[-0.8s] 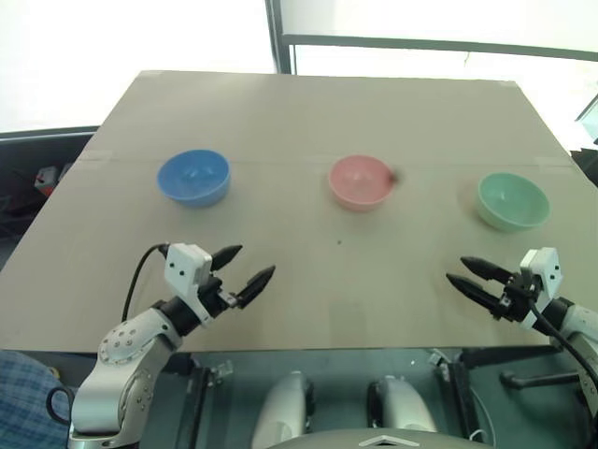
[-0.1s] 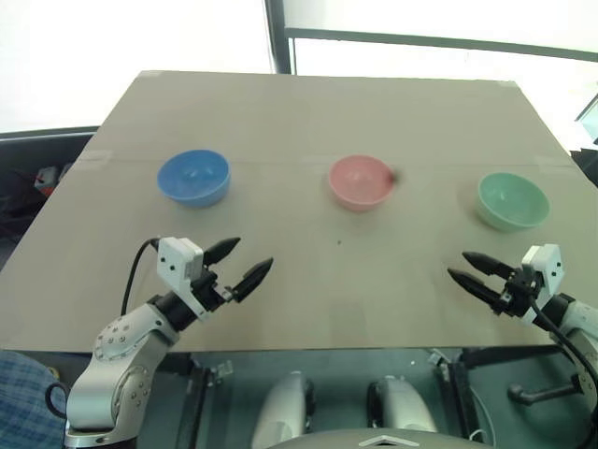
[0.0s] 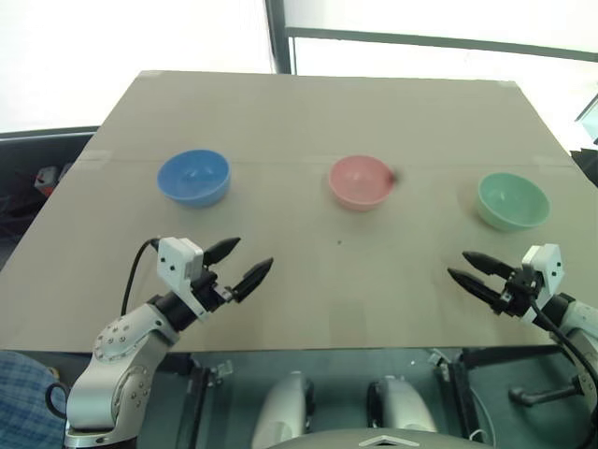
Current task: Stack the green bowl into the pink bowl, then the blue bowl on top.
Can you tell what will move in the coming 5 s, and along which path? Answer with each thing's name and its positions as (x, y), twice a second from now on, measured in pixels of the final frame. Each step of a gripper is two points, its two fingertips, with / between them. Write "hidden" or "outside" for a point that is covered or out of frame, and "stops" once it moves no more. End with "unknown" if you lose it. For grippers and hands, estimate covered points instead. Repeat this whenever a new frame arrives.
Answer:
pink bowl: (361, 182) (361, 182) (361, 182) (355, 182) (361, 182) (354, 220) (350, 242) stops
left gripper: (240, 238)/(273, 258) (237, 237)/(268, 260) (234, 235)/(263, 262) (227, 237)/(258, 264) (222, 238)/(254, 266) (229, 241)/(260, 271) (236, 242)/(265, 274) (260, 231)/(287, 267) (305, 218)/(330, 258) stops
right gripper: (462, 253)/(447, 268) (419, 229)/(406, 247) (376, 206)/(365, 226) (353, 195)/(344, 212) (350, 198)/(345, 210) (344, 242)/(342, 256) (345, 255)/(345, 285) (398, 215)/(387, 256) (482, 187)/(455, 211) (479, 198)/(461, 215) (476, 209)/(466, 218)

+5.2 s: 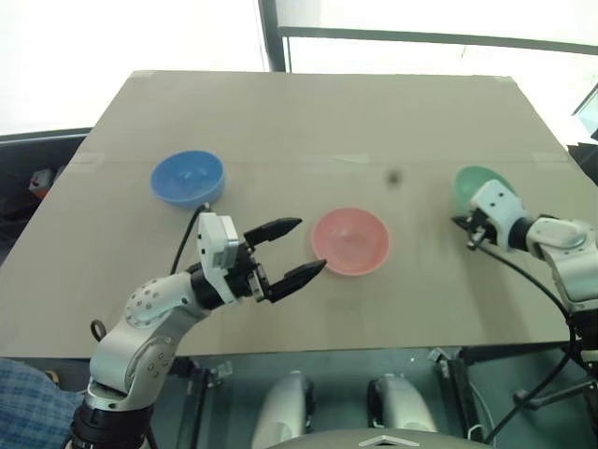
green bowl: (485, 196) (352, 210) (357, 240) (357, 240) (357, 240) (357, 240) (357, 240) (357, 240) (357, 240) (358, 239) (360, 235)
blue bowl: (192, 178) (192, 178) (192, 178) (192, 178) (192, 178) (192, 178) (189, 177) (234, 182) (303, 187) (343, 208) (355, 226)
left gripper: (302, 220)/(327, 260) (265, 227)/(288, 265) (264, 231)/(287, 269) (232, 199)/(262, 231) (212, 181)/(243, 210) (209, 185)/(237, 209) (207, 190)/(229, 213) (249, 208)/(258, 219) (307, 221)/(315, 234) (340, 241)/(343, 260) (350, 250)/(344, 280)
right gripper: (459, 211)/(451, 219) (347, 244)/(341, 258) (338, 228)/(343, 283) (367, 208)/(363, 257) (390, 189)/(377, 236) (400, 173)/(381, 221) (403, 169)/(383, 218) (401, 170)/(381, 219) (398, 171)/(379, 219) stops

